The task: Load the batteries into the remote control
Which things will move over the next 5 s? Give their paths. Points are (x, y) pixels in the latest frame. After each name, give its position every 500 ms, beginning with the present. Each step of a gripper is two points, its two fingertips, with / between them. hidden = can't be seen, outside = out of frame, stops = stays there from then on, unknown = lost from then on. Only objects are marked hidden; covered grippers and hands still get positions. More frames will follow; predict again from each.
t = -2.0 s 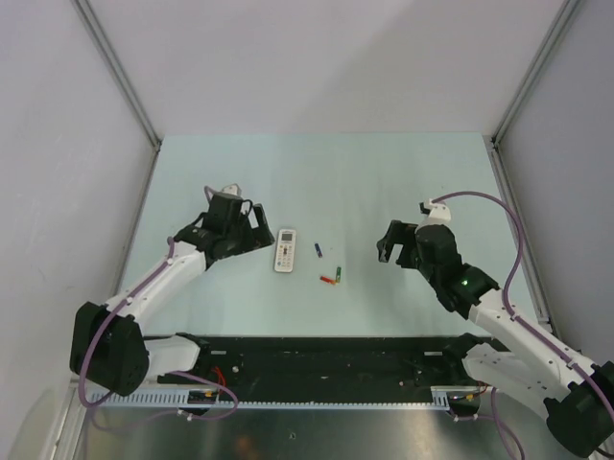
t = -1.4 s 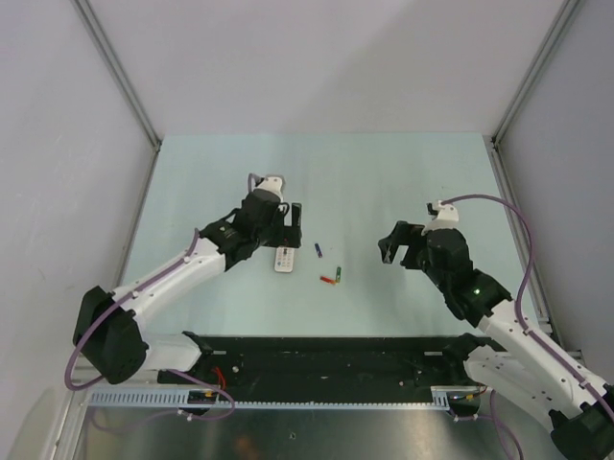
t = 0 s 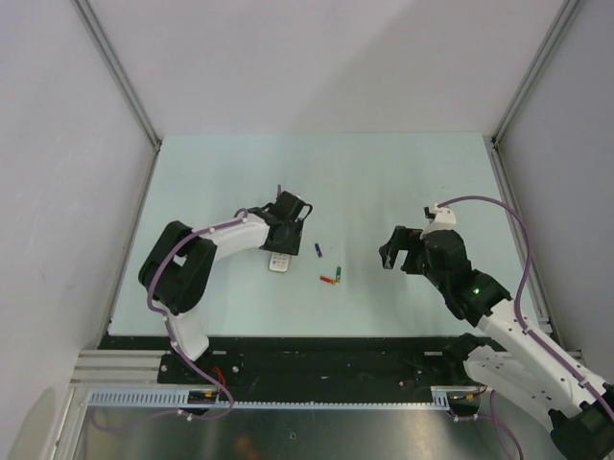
white remote control: (282, 250) (297, 238) (311, 226) (318, 221) (320, 228) (325, 235) (333, 240) (333, 245) (332, 249) (329, 253) (323, 252)
robot's left gripper: (272, 248)/(291, 251) (278, 244)/(294, 247) (311, 221)/(323, 224) (321, 203)/(319, 212) (326, 214)/(319, 221) (335, 232)/(328, 239) (342, 232)/(335, 240) (349, 232)/(336, 247) (322, 223)/(314, 237) (316, 220)/(312, 238) (323, 227)/(324, 239)
robot's right gripper: (381, 249)/(413, 251) (379, 250)/(410, 251) (366, 252)/(392, 249) (354, 242)/(358, 234) (339, 240)/(329, 239) (331, 251)/(319, 244) (329, 256)/(323, 251) (335, 267)/(327, 261) (342, 259)/(342, 257) (334, 268)/(335, 266) (325, 266)/(326, 263)

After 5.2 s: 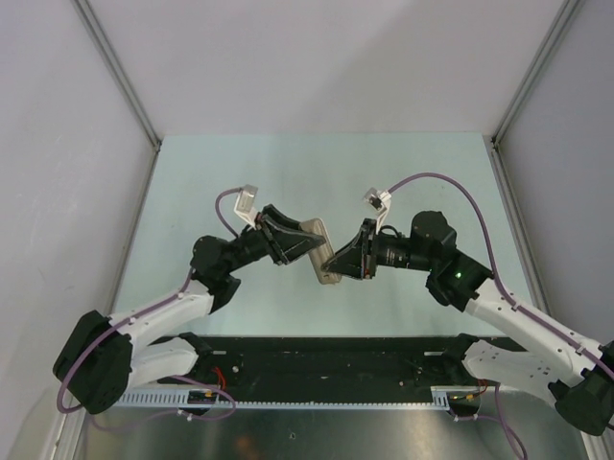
white remote control: (321, 251) (323, 253) (322, 255) (319, 256) (318, 261) (318, 262) (318, 262) (318, 262) (318, 261) (318, 260) (322, 266)
robot's left gripper: (324, 229)/(324, 235) (326, 232)/(327, 235) (323, 236)/(326, 236) (322, 241)/(325, 239) (325, 249)/(328, 247) (324, 250)/(328, 248) (325, 250)/(328, 248) (326, 252)/(329, 250) (327, 250)/(330, 248) (328, 248)/(331, 247) (333, 258)/(337, 257)
robot's right gripper: (323, 265)/(324, 262) (320, 270)/(326, 258) (332, 260)/(352, 243) (326, 288)/(346, 261) (324, 279)/(342, 255) (318, 283)/(333, 259) (317, 285)/(331, 262) (319, 283)/(332, 262) (321, 282)/(333, 263) (322, 279)/(333, 262) (327, 266)/(337, 253)

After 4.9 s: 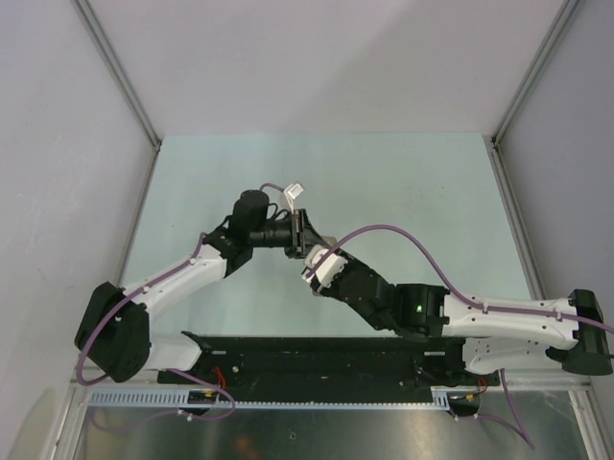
robot's right gripper: (325, 270)/(335, 256) (325, 269)/(345, 245) (334, 258)/(358, 235) (326, 282)/(347, 251) (329, 285)/(345, 256) (322, 296)/(334, 267) (319, 296)/(330, 268) (320, 292)/(332, 266) (320, 292)/(331, 266) (322, 289)/(333, 264) (323, 287)/(333, 263)

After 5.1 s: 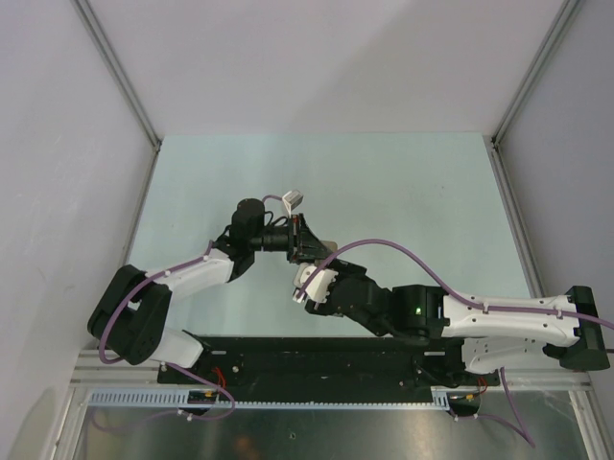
white remote control: (318, 268) (318, 268) (320, 275) (323, 284) (323, 281) (321, 276) (321, 277) (321, 277) (321, 276) (319, 274) (314, 269)
robot's left gripper: (334, 259)/(335, 256) (333, 259)/(335, 256) (333, 259)/(335, 256) (336, 271)/(338, 268) (336, 269)/(338, 266) (336, 267)/(338, 264) (335, 267)/(337, 264) (335, 268)/(337, 265) (335, 267)/(337, 264) (333, 265)/(335, 262) (331, 260)/(334, 258)
robot's right gripper: (323, 286)/(333, 263) (323, 286)/(333, 263) (323, 286)/(333, 262) (328, 275)/(343, 248) (325, 291)/(337, 264) (323, 295)/(334, 268) (323, 296)/(334, 268) (323, 296)/(335, 267) (322, 299)/(334, 270) (321, 296)/(333, 268) (320, 291)/(332, 265)

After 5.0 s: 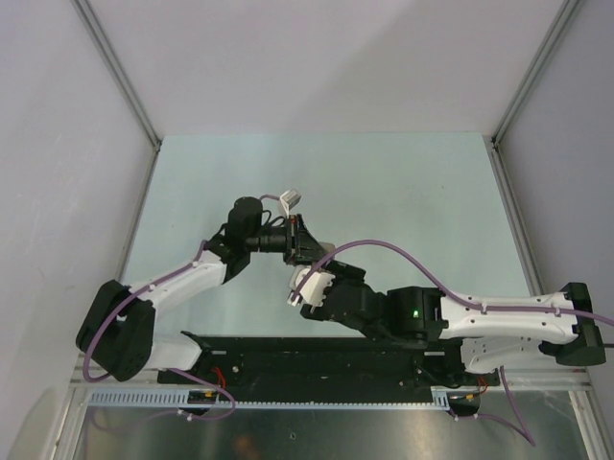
white remote control: (314, 269) (313, 267) (313, 265) (313, 265) (313, 264) (316, 269) (319, 273) (323, 250) (324, 242) (322, 243) (320, 246)
robot's left gripper: (331, 260)/(334, 258) (331, 256)/(333, 254) (331, 255)/(333, 253) (330, 255)/(333, 252) (330, 255)/(333, 252) (333, 269)/(336, 267) (328, 263)/(330, 260) (330, 231)/(332, 229) (332, 225)/(333, 223) (331, 226)/(331, 224) (331, 235)/(332, 233)
robot's right gripper: (320, 291)/(332, 265) (322, 286)/(335, 260) (323, 284)/(335, 258) (323, 283)/(335, 257) (324, 282)/(336, 256) (330, 266)/(344, 241) (343, 241)/(369, 223) (329, 255)/(350, 250) (325, 254)/(335, 251) (323, 253)/(326, 251) (322, 254)/(324, 253)

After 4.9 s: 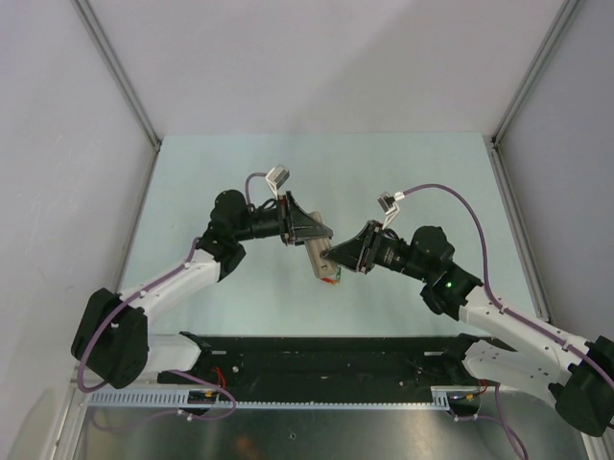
robot's right gripper: (322, 253)/(324, 252) (322, 255)/(325, 254) (316, 260)/(319, 258) (313, 264)/(315, 263) (317, 266)/(319, 264) (319, 259)/(322, 258) (320, 256)/(321, 255) (319, 255)/(321, 254) (317, 257)/(319, 257) (320, 261)/(327, 258) (336, 257)/(356, 242)

